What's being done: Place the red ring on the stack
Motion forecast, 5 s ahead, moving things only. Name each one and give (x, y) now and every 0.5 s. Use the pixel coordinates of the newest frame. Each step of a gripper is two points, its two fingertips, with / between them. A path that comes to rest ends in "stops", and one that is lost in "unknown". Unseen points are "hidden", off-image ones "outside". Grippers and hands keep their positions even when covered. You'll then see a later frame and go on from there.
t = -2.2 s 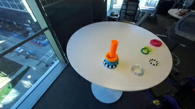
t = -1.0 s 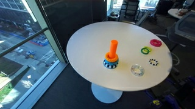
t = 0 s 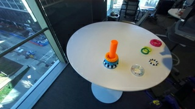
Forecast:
gripper: (193, 23)/(182, 26) (186, 29)/(175, 32) (181, 31)/(171, 34) (181, 31)/(171, 34) (179, 33)/(167, 35) (176, 35)/(164, 35) (172, 37)/(160, 38) (170, 38)/(159, 39) (169, 40)/(158, 40) (169, 41)/(158, 42) (166, 42)/(159, 43)

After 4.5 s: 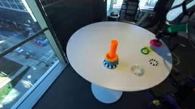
red ring: (156, 43) (156, 42) (157, 42) (158, 38) (159, 31) (157, 25) (157, 22) (157, 19) (156, 20) (156, 20) (151, 21)
gripper: (169, 41)/(158, 42) (166, 42)/(158, 43) (163, 42)/(159, 42) (163, 38)/(160, 39) (166, 31)/(162, 32) (164, 24)/(160, 25) (160, 20)/(157, 21) (161, 17)/(158, 19) (161, 18)/(158, 20) (161, 18)/(158, 20) (155, 19)/(152, 21)

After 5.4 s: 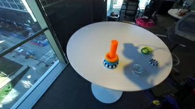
red ring: (145, 22) (137, 25) (130, 28) (128, 31) (127, 31) (125, 35) (120, 38) (118, 39) (116, 40) (116, 41) (115, 43)
gripper: (148, 20)/(146, 22) (140, 22)/(138, 24) (134, 25)/(131, 27) (130, 27)/(128, 30) (130, 27)/(128, 30) (128, 31)/(126, 34) (123, 34)/(121, 37) (121, 35)/(119, 38) (119, 35)/(117, 38) stops

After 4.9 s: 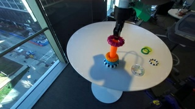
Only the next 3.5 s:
red ring: (116, 41) (115, 49) (114, 55) stops
gripper: (118, 36)/(117, 39) (119, 34)/(117, 40) (120, 32)/(116, 42) (122, 31)/(117, 40) (132, 23)/(125, 31) (147, 18)/(139, 26) (170, 14)/(163, 21) outside/(189, 10)

